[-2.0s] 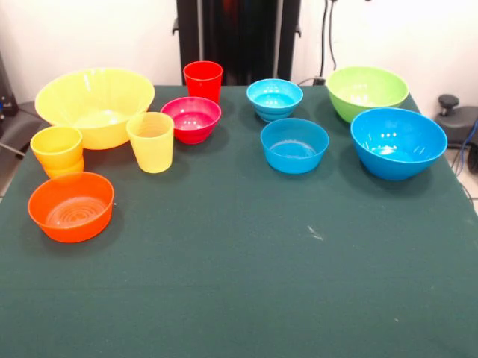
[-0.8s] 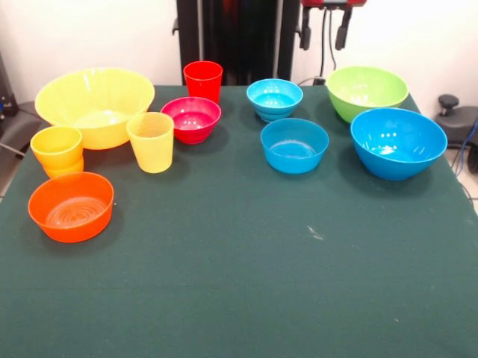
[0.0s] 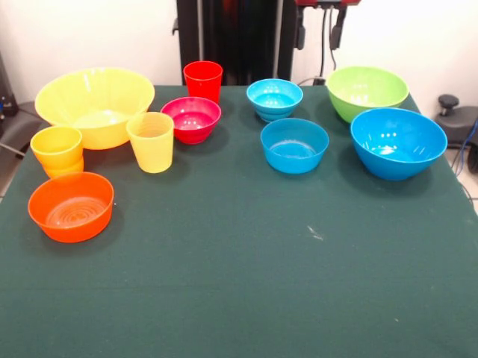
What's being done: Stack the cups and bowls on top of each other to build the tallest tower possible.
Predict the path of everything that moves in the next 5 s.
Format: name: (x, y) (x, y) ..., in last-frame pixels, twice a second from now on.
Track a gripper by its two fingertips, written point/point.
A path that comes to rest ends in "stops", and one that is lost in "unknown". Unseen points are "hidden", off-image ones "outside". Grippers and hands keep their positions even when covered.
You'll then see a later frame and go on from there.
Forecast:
gripper: (332, 49)/(307, 49) (330, 62)/(304, 61) (330, 71)/(305, 71) (329, 79)/(305, 79) (329, 84)/(306, 84) (320, 82)/(298, 82) (316, 87)/(295, 87) (309, 87)/(289, 85) (301, 75)/(283, 71) (300, 67)/(283, 62) (305, 66)/(288, 61)

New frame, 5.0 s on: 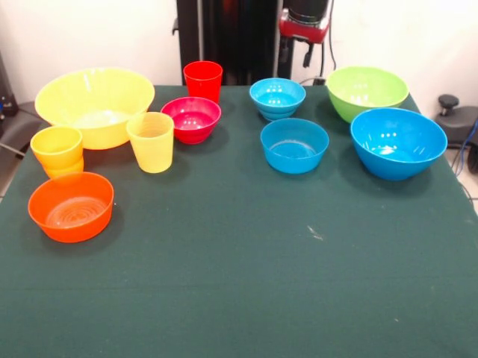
small ribbed blue bowl: (278, 98) (278, 98) (278, 98) (278, 98) (278, 98) (282, 89) (282, 88) (282, 88) (278, 98) (272, 99) (267, 99)
gripper: (305, 66)/(288, 62) (312, 65)/(294, 62) (312, 61)/(293, 57) (312, 70)/(292, 66) (310, 90)/(290, 86) (305, 109)/(286, 105) (305, 108)/(286, 105) (305, 108)/(286, 105) (305, 108)/(285, 104) (299, 103)/(278, 98) (291, 96)/(282, 94)

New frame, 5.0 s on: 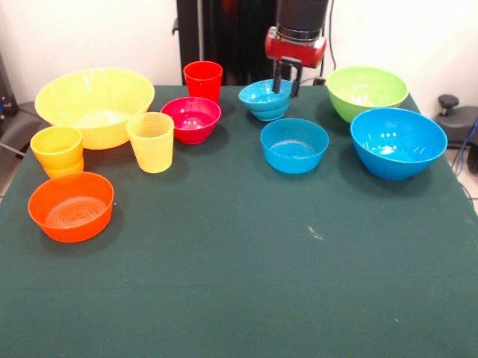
gripper: (293, 96)/(281, 93) (289, 95)/(289, 95) (292, 94)/(292, 94) (296, 94)/(296, 94) (298, 93)/(298, 93) (297, 94)/(297, 94) (296, 95)/(296, 95) (296, 95)/(296, 95) (300, 95)/(300, 95) stops

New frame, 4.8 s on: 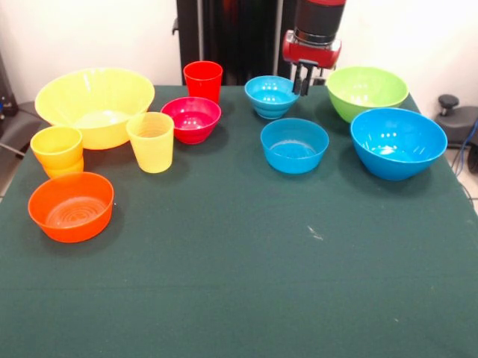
small ribbed blue bowl: (272, 95) (272, 95) (275, 98) (274, 104) (271, 102) (271, 99) (272, 99) (260, 110) (248, 124) (237, 143) (240, 154)
gripper: (302, 94)/(302, 94) (302, 94)/(302, 94) (304, 93)/(304, 93) (296, 90)/(296, 90) (288, 81)/(288, 81) (285, 73)/(285, 73) (286, 73)/(286, 73) (283, 85)/(283, 85) (267, 106)/(267, 106) (248, 113)/(248, 113) (245, 144)/(245, 144)

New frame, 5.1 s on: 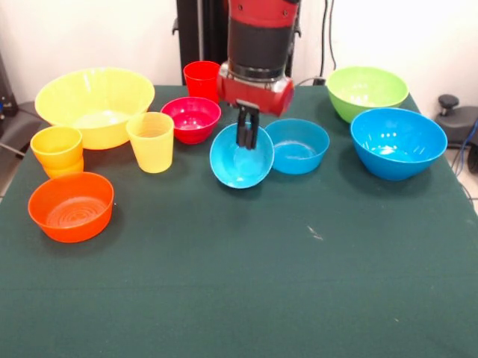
small ribbed blue bowl: (241, 156) (236, 146) stops
gripper: (247, 148)/(247, 148) (265, 185)/(265, 185) (287, 194)/(260, 186) (286, 179)/(259, 171) (263, 151)/(237, 143) (234, 134)/(210, 126) (232, 132)/(209, 124) (250, 133)/(226, 125) (268, 132)/(243, 125) (274, 135)/(249, 129) (278, 148)/(254, 142)

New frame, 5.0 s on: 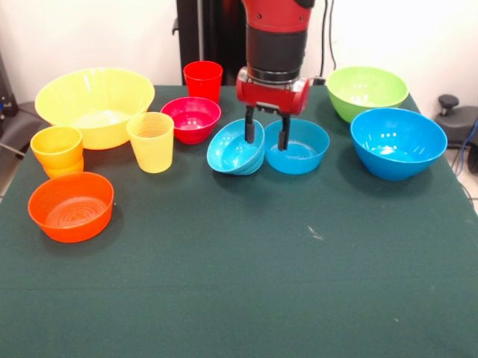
small ribbed blue bowl: (236, 148) (239, 150) (239, 148) (242, 151) (241, 153) (231, 152) (222, 147) (222, 154) (220, 167) (216, 173) (211, 183)
translucent blue flat-bottomed bowl: (295, 146) (295, 146) (297, 146) (312, 154) (322, 159) stops
gripper: (278, 147)/(254, 142) (291, 159)/(267, 154) (292, 160)/(269, 155) (286, 159)/(268, 156) (272, 158)/(272, 158) (261, 153)/(261, 153) (247, 143)/(247, 143) (249, 152)/(249, 152) (249, 179)/(249, 179) (243, 192)/(243, 192) (235, 201)/(235, 201)

